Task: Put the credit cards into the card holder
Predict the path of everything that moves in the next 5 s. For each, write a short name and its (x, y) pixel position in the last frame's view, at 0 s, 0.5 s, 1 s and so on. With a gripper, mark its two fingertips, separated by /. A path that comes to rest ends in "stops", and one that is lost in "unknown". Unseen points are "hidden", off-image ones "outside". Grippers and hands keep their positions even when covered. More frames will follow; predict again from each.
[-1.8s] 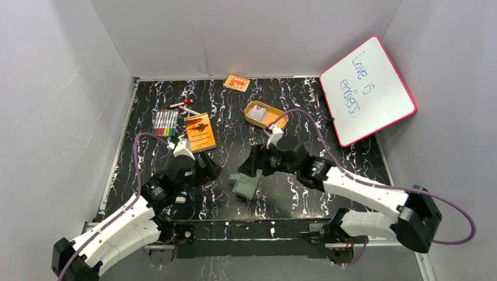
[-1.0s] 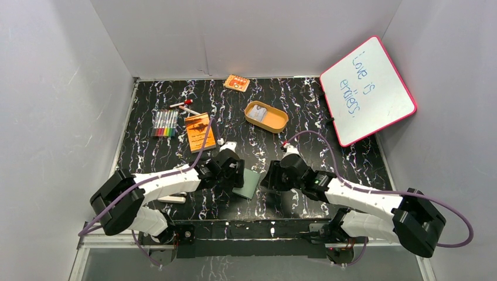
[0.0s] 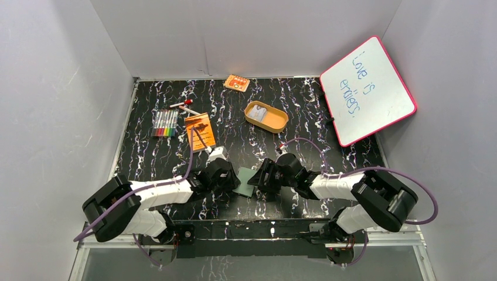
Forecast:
green card holder: (246, 182) (246, 180) (246, 179) (244, 173) (246, 138) (250, 102) (250, 102) (249, 103) (246, 104) (237, 112) (216, 150)
robot's left gripper: (233, 183)/(238, 182) (235, 182)/(238, 181) (235, 182)/(238, 181) (232, 182)/(239, 180) (204, 142)/(223, 132) (202, 113)/(218, 100) (225, 126)/(239, 112) (234, 118)/(246, 106) (241, 111)/(244, 107) (233, 115)/(235, 113) (211, 154)/(213, 156)
robot's right gripper: (248, 182)/(258, 186) (246, 182)/(253, 186) (244, 182)/(249, 186) (246, 184)/(246, 184) (249, 135)/(249, 135) (258, 105)/(259, 104) (261, 98)/(261, 98) (255, 103)/(255, 102) (253, 104)/(254, 104) (235, 131)/(241, 112) (241, 188)/(246, 157)

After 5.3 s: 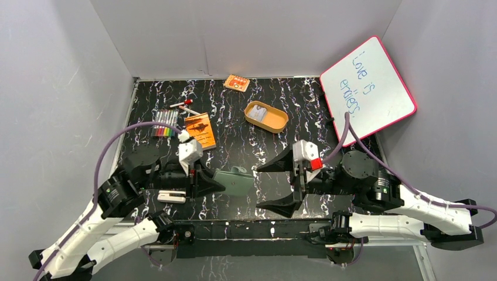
green card holder: (234, 183) (237, 190) (230, 192) (229, 192) (223, 189) (222, 164) (227, 149) (228, 147) (227, 149) (216, 150) (220, 150)
robot's left gripper: (225, 183)/(226, 186) (230, 188)/(230, 193) (222, 190)/(222, 195) (220, 191)/(219, 196) (218, 181)/(217, 203) (204, 149)/(213, 168) (230, 144)/(230, 153) (231, 148)/(231, 153) (231, 150)/(231, 153) (217, 153)/(217, 156) (221, 144)/(223, 145)
robot's right gripper: (254, 203)/(255, 171) (242, 206)/(244, 179) (251, 204)/(253, 175) (234, 206)/(235, 186) (229, 198)/(229, 196) (226, 171)/(227, 168) (229, 157)/(230, 154) (231, 156)/(233, 153) (231, 157)/(232, 154) (241, 166)/(248, 151) (247, 133)/(264, 125)

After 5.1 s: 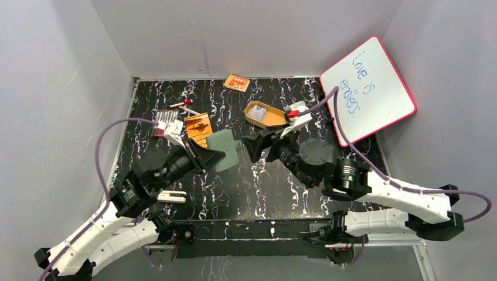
green card holder: (223, 151) (225, 155) (227, 159) stops
robot's left gripper: (222, 152)/(224, 152) (216, 153)/(219, 152) (225, 159)/(227, 158) (233, 163)/(235, 162) (232, 160)/(234, 159) stops
robot's right gripper: (243, 136)/(265, 127) (257, 110)/(279, 111) (266, 131)/(283, 131) (256, 142)/(264, 139) (246, 156)/(251, 153) (248, 154)/(254, 151) (247, 152)/(250, 151) stops

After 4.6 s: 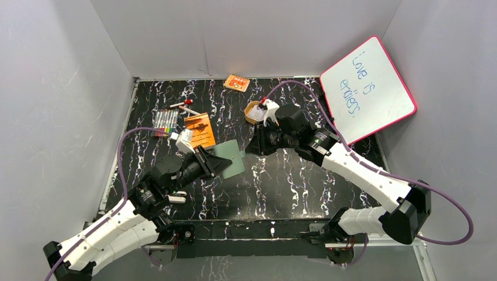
green card holder: (229, 159) (228, 159) (228, 158) (228, 158) (228, 158) (228, 157) (229, 155) (230, 152) (231, 149) stops
robot's left gripper: (229, 161)/(231, 160) (228, 161)/(230, 160) (227, 160)/(229, 159) (227, 160)/(229, 159) (228, 160)/(229, 159) (227, 160)/(229, 159) (225, 161)/(227, 160) (229, 153)/(232, 153) (230, 151)/(233, 151) stops

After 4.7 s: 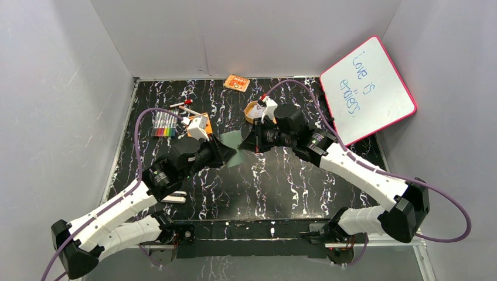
green card holder: (233, 148) (234, 149) (234, 150) (235, 150) (235, 150) (235, 150) (235, 149) (235, 149) (233, 150) (233, 156) (234, 171)
robot's left gripper: (232, 150)/(235, 150) (232, 150)/(235, 150) (232, 152)/(235, 151) (234, 153)/(237, 153) (235, 152)/(237, 152) (235, 152)/(238, 152) (234, 152)/(237, 152) (234, 152)/(237, 151) (233, 152)/(235, 151) (229, 154)/(231, 154) (234, 173)/(234, 175)
robot's right gripper: (240, 146)/(240, 146) (239, 147)/(239, 147) (238, 148)/(238, 148) (238, 149)/(238, 149) (238, 149)/(238, 149) (238, 149)/(238, 149) (237, 148)/(237, 148) (237, 148)/(237, 148) (232, 150)/(234, 149) (235, 158)/(242, 150) (251, 171)/(252, 158)

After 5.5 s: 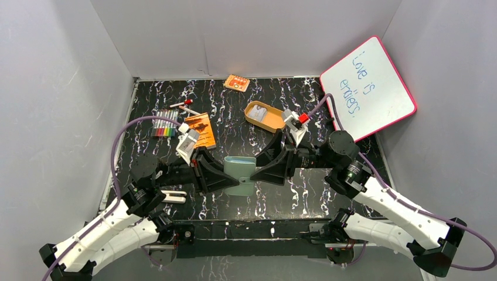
green card holder: (240, 176) (241, 175) (241, 166) (240, 163) (234, 160) (225, 155) (230, 162) (236, 170) (241, 176) (241, 167) (242, 165)
robot's left gripper: (240, 177)/(240, 180) (241, 174)/(241, 181) (238, 174)/(239, 184) (240, 172)/(240, 175) (236, 171)/(237, 172) (223, 164)/(226, 164) (229, 177)/(231, 178) (235, 185)/(236, 188) (237, 186)/(237, 189) (227, 168)/(237, 179) (185, 165)/(207, 163)
robot's right gripper: (249, 175)/(247, 163) (246, 168)/(246, 168) (249, 159)/(249, 159) (247, 157)/(247, 157) (247, 163)/(250, 152) (266, 150)/(281, 139) (257, 170)/(266, 154) (253, 177)/(255, 158) (249, 176)/(249, 167) (249, 164)/(249, 164) (248, 161)/(249, 160)

